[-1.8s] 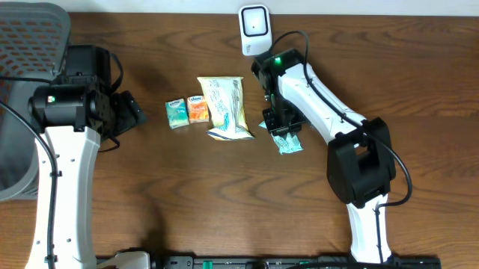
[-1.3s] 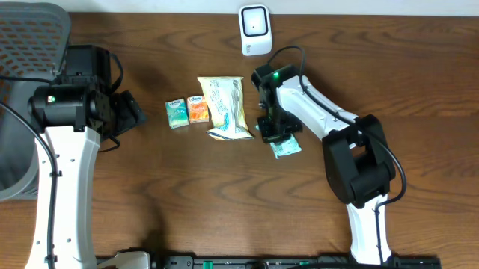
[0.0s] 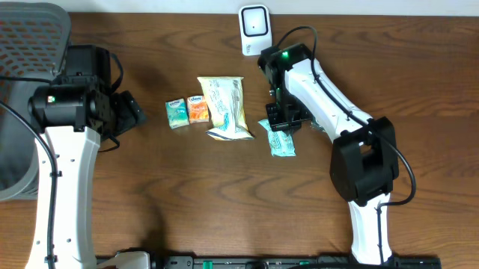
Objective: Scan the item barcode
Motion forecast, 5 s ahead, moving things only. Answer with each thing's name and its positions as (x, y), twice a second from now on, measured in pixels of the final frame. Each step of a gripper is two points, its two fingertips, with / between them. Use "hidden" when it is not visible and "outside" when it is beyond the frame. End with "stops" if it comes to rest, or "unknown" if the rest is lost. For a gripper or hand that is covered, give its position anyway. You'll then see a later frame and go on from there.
robot's right gripper: (288, 134)/(288, 134) (277, 147)/(277, 147) (271, 134)/(271, 134) (271, 121)/(275, 120) (273, 128)/(278, 127) (277, 141)/(291, 138) (270, 152)/(277, 151) (267, 139)/(282, 136) (275, 144)/(277, 143) (271, 158)/(272, 158) (270, 124)/(279, 123)

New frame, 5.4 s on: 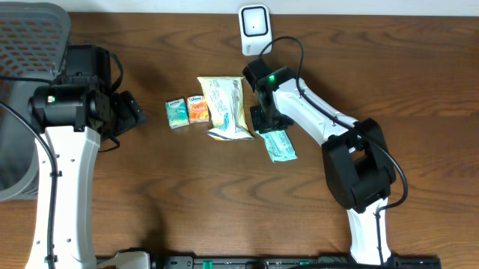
light teal wipes packet: (276, 140) (276, 140) (276, 140) (276, 140) (276, 140) (269, 144) (267, 139) (260, 113) (241, 97) (234, 90) (234, 90)
robot's right gripper: (264, 129)/(273, 128) (269, 116)/(304, 113) (297, 114)/(329, 117) (286, 131)/(308, 137) (281, 141)/(292, 145) (272, 147)/(274, 148) (273, 146)/(273, 146) (265, 105)/(265, 105) (238, 96)/(238, 96) (241, 94)/(242, 94) (241, 94)/(242, 94)

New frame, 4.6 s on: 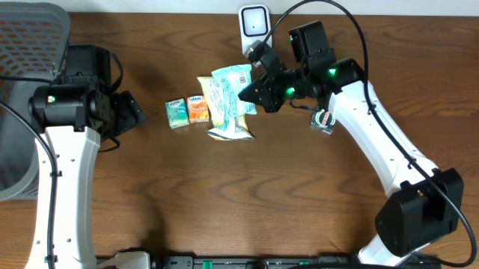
light teal wipes packet: (234, 90) (234, 90) (234, 90) (237, 92) (280, 103) hidden hidden hidden hidden (311, 149) (311, 149)
robot's right gripper: (241, 94)/(242, 94) (241, 94)/(242, 94) (241, 95)/(242, 94) (242, 95)/(243, 95) (282, 99)/(283, 99) (318, 126)/(319, 126) (324, 139)/(325, 138) (295, 152)/(314, 145) (258, 150)/(287, 138) (280, 154)/(310, 140) (291, 157)/(319, 144)

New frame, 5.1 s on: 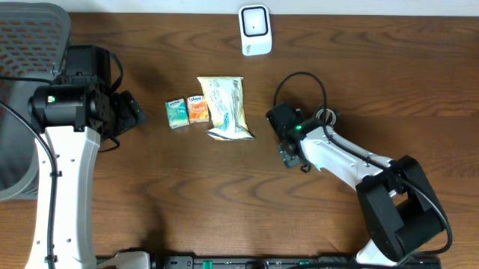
light teal wipes packet: (311, 149) (305, 146) (273, 136) (268, 155) (286, 159) (292, 158) (290, 157) (285, 128) (269, 43) (250, 25) (258, 30)
robot's right gripper: (294, 155)/(321, 144) (311, 148)/(311, 148) (269, 135)/(269, 135) (264, 157)/(264, 157) (296, 153)/(305, 159) (296, 144)/(314, 149) (289, 157)/(293, 158) (287, 132)/(287, 132) (270, 37)/(270, 37) (249, 23)/(249, 23) (263, 30)/(263, 30)

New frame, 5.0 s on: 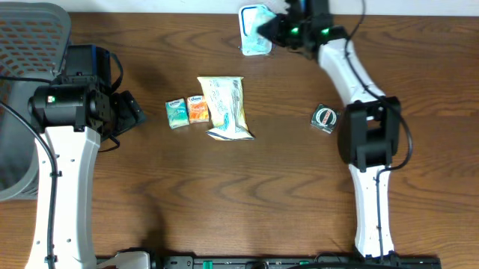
light teal wipes packet: (258, 31) (388, 51) (433, 99) stops
small dark box with round white logo: (325, 119) (325, 119) (325, 119) (325, 119) (325, 119) (325, 119) (325, 119) (325, 119) (323, 125) (320, 136) (320, 136)
robot's right gripper: (268, 30)/(268, 30) (395, 50)/(395, 50) (415, 82)/(450, 95) (397, 47)/(428, 65) (334, 89)/(363, 95) (316, 105)/(348, 111) (307, 107)/(336, 119) (307, 109)/(334, 122) (304, 109)/(333, 122) (274, 131)/(305, 142) (296, 107)/(329, 101)

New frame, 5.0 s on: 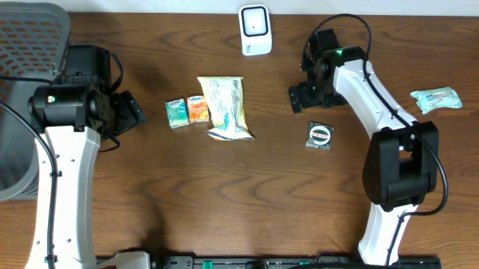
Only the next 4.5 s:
small dark box with round white logo: (320, 136) (320, 136) (317, 143) (313, 148) (309, 149) (308, 149) (310, 147) (308, 147) stops
robot's right gripper: (296, 107)/(329, 101) (301, 111)/(322, 102) (303, 138)/(327, 130) (293, 150)/(324, 147) (288, 151)/(320, 145) (288, 154)/(314, 146) (291, 159)/(319, 151) (288, 158)/(319, 149) (282, 147)/(315, 140) (279, 153)/(313, 149)

